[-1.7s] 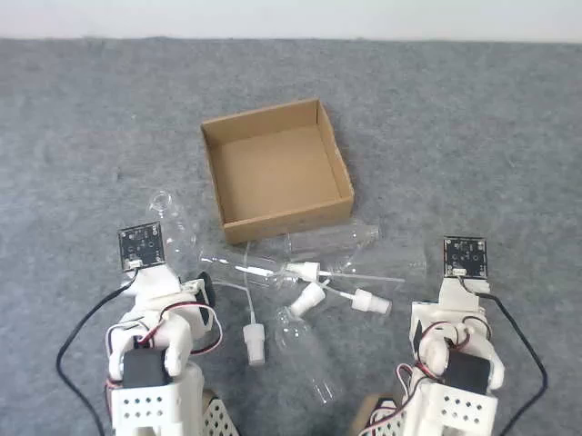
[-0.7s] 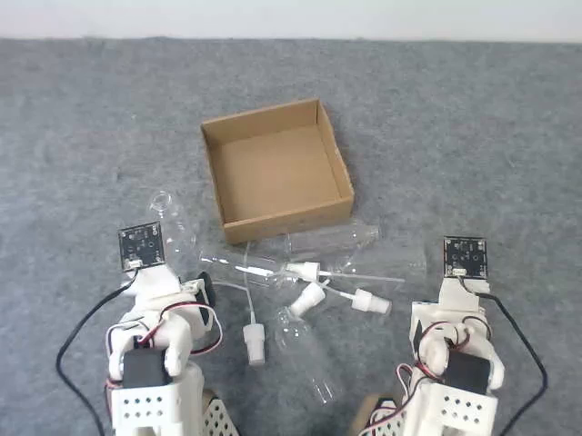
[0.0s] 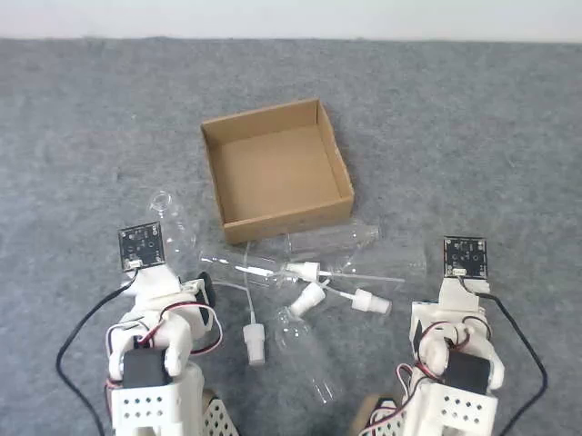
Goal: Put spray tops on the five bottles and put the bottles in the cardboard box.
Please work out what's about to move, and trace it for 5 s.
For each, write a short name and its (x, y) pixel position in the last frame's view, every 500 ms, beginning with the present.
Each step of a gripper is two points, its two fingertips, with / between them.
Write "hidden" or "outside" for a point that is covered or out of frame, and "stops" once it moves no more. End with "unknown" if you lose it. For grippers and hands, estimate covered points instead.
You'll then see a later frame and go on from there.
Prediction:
right gripper: (426, 305)/(457, 305) (426, 305)/(457, 305) (426, 305)/(457, 305) (426, 305)/(457, 305) (426, 303)/(458, 303) (430, 290)/(464, 288) (436, 276)/(474, 269) (445, 263)/(489, 249) (459, 251)/(505, 237) (441, 258)/(486, 243) (392, 277)/(433, 258)

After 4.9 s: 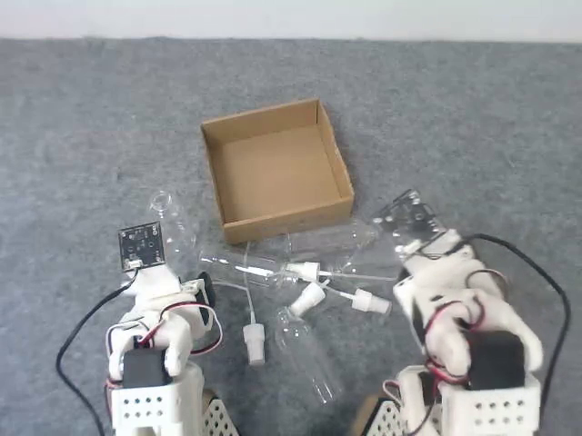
clear plastic bottle: (306, 356) (306, 356) (306, 356) (306, 356) (306, 356) (307, 356) (308, 357) hidden hidden hidden (324, 295)
right gripper: (404, 274)/(446, 255) (345, 290)/(384, 269) (302, 310)/(339, 289) (285, 338)/(320, 316) (282, 348)/(318, 325) (286, 360)/(322, 339) (293, 356)/(327, 336) (302, 343)/(336, 322) (307, 332)/(343, 309) (301, 321)/(338, 297) (293, 288)/(335, 266)

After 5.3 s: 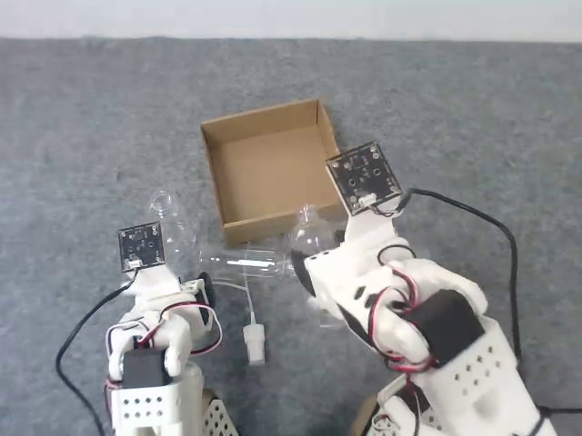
clear plastic bottle: (321, 267) (334, 252) (362, 236) (365, 236) (378, 232) (378, 230) (385, 230) (390, 230) stops
left gripper: (173, 286)/(204, 273) (173, 286)/(204, 273) (173, 286)/(204, 273) (173, 286)/(204, 273) (173, 286)/(204, 273) (173, 286)/(204, 273) (166, 270)/(199, 264) (157, 253)/(193, 254) (140, 240)/(179, 251) (118, 266)/(154, 266) (119, 281)/(149, 269)
right gripper: (292, 251)/(338, 231) (311, 236)/(356, 222) (339, 222)/(386, 211) (342, 227)/(389, 213) (357, 220)/(407, 209) (357, 218)/(406, 208) (364, 216)/(414, 208) (370, 214)/(419, 207) stops

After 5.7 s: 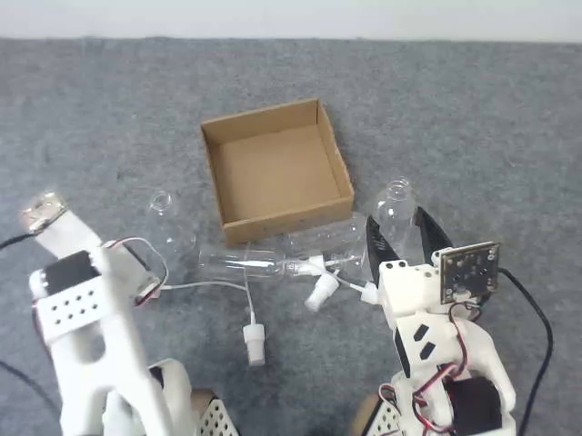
clear plastic bottle: (391, 230) (391, 230) (391, 230) (391, 230) (391, 230) (390, 230) (388, 231) (376, 234) (364, 232) (344, 238) (330, 243)
white spray top with tube: (173, 289) (173, 292) (173, 296) (170, 304) (165, 317) (163, 321) (162, 321) (153, 308) (126, 276) (126, 236) (133, 206)
left gripper: (120, 302)/(142, 274) (123, 304)/(142, 278) (127, 306)/(142, 283) (128, 306)/(141, 286) (128, 306)/(140, 290) (127, 305)/(138, 291) (126, 304)/(137, 290) (117, 290)/(129, 277) (90, 256)/(102, 243) (88, 215)/(102, 201) (94, 183)/(108, 168)
right gripper: (369, 215)/(419, 206) (369, 215)/(419, 206) (369, 215)/(419, 206) (369, 215)/(419, 206) (369, 215)/(419, 206) (368, 216)/(418, 206) (366, 217)/(416, 206) (351, 226)/(398, 210) (339, 225)/(384, 207) (316, 231)/(358, 208) (301, 238)/(342, 212)

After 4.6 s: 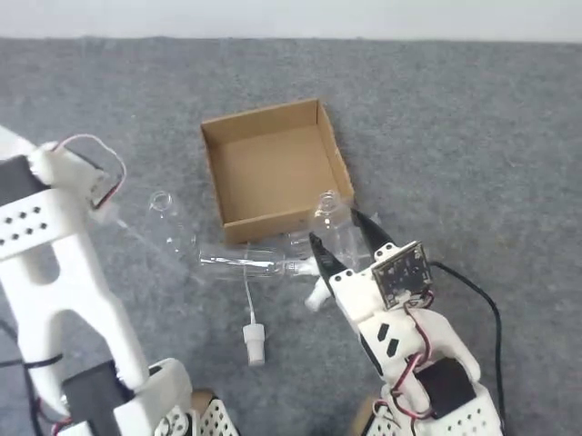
clear plastic bottle: (340, 240) (328, 244) (324, 244) stops
white spray top with tube: (127, 228) (135, 201) (166, 178) (202, 156) (227, 145) (240, 134) (249, 134) (270, 149) (297, 178) (308, 196) (310, 204)
left gripper: (89, 207)/(103, 193) (95, 177)/(110, 162) (120, 140)/(135, 127) (150, 101)/(165, 91) (179, 88)/(194, 78) (198, 80)/(214, 72) (212, 80)/(228, 74) (245, 100)/(260, 94) (284, 130)/(300, 124) (298, 150)/(315, 143) (295, 163)/(316, 158)
right gripper: (310, 233)/(352, 209) (299, 239)/(340, 213) (294, 238)/(334, 211) (291, 236)/(331, 209) (290, 234)/(329, 208) (292, 233)/(331, 207) stops

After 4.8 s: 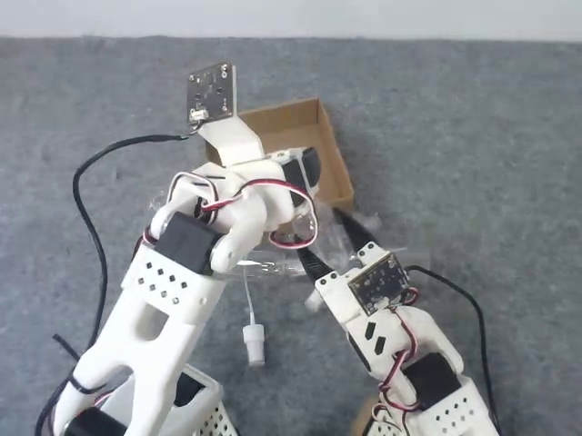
white spray top with tube: (309, 200) (311, 211) (312, 217) (318, 223) (325, 230) (312, 222) (313, 208) (304, 210) (304, 210) (304, 210) (306, 214)
left gripper: (298, 156)/(316, 149) (291, 174)/(316, 171) (290, 184)/(318, 184) (301, 188)/(327, 197) (316, 196)/(339, 212) (286, 190)/(326, 204) (289, 189)/(323, 203) (301, 197)/(334, 219) (255, 178)/(289, 188) (208, 159)/(244, 157) (246, 163)/(280, 167)

